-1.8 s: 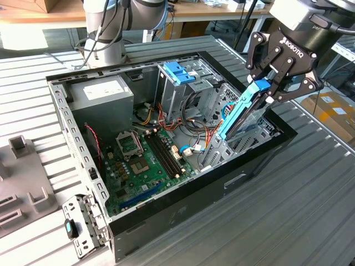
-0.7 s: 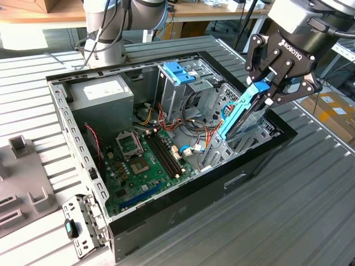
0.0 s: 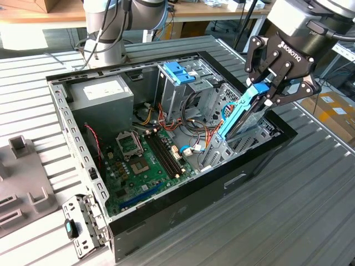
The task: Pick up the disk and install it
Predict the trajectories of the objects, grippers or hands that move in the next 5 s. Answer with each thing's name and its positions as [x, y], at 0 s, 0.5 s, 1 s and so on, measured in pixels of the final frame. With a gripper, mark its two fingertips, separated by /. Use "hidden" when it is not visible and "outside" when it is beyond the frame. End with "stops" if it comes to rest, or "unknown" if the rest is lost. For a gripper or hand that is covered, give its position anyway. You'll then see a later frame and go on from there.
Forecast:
gripper: [247, 98]/[257, 109] [248, 98]/[257, 109] [248, 99]/[257, 110] [247, 101]/[256, 111] [246, 103]/[255, 113] [245, 103]/[254, 114] [245, 104]/[254, 114] [245, 105]/[254, 115] stops

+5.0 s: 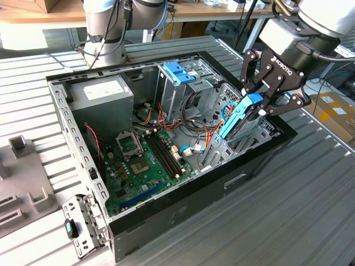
hard disk in blue caddy: [251, 112] [246, 119] [241, 126] [236, 133] [231, 140] [229, 142] stops
gripper: [243, 107]/[252, 117] [243, 107]/[252, 117] [243, 107]/[252, 117] [242, 105]/[254, 119] [241, 104]/[254, 119] [244, 109]/[249, 115] [246, 111]/[247, 112] [246, 111]/[247, 112] [247, 111]/[247, 111] [248, 111]/[249, 111] [250, 110]/[250, 110]

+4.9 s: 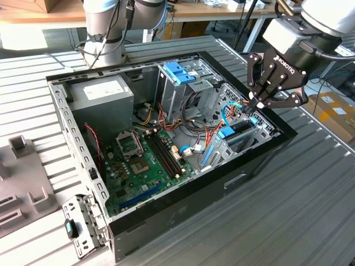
gripper: [250, 110]/[250, 110] [251, 109]/[251, 110] [253, 109]/[253, 109] [255, 108]/[255, 108] [256, 108]/[256, 108] [257, 107]/[258, 107] [259, 106]/[260, 107] [261, 106]/[261, 106] [262, 105]/[263, 105] stops

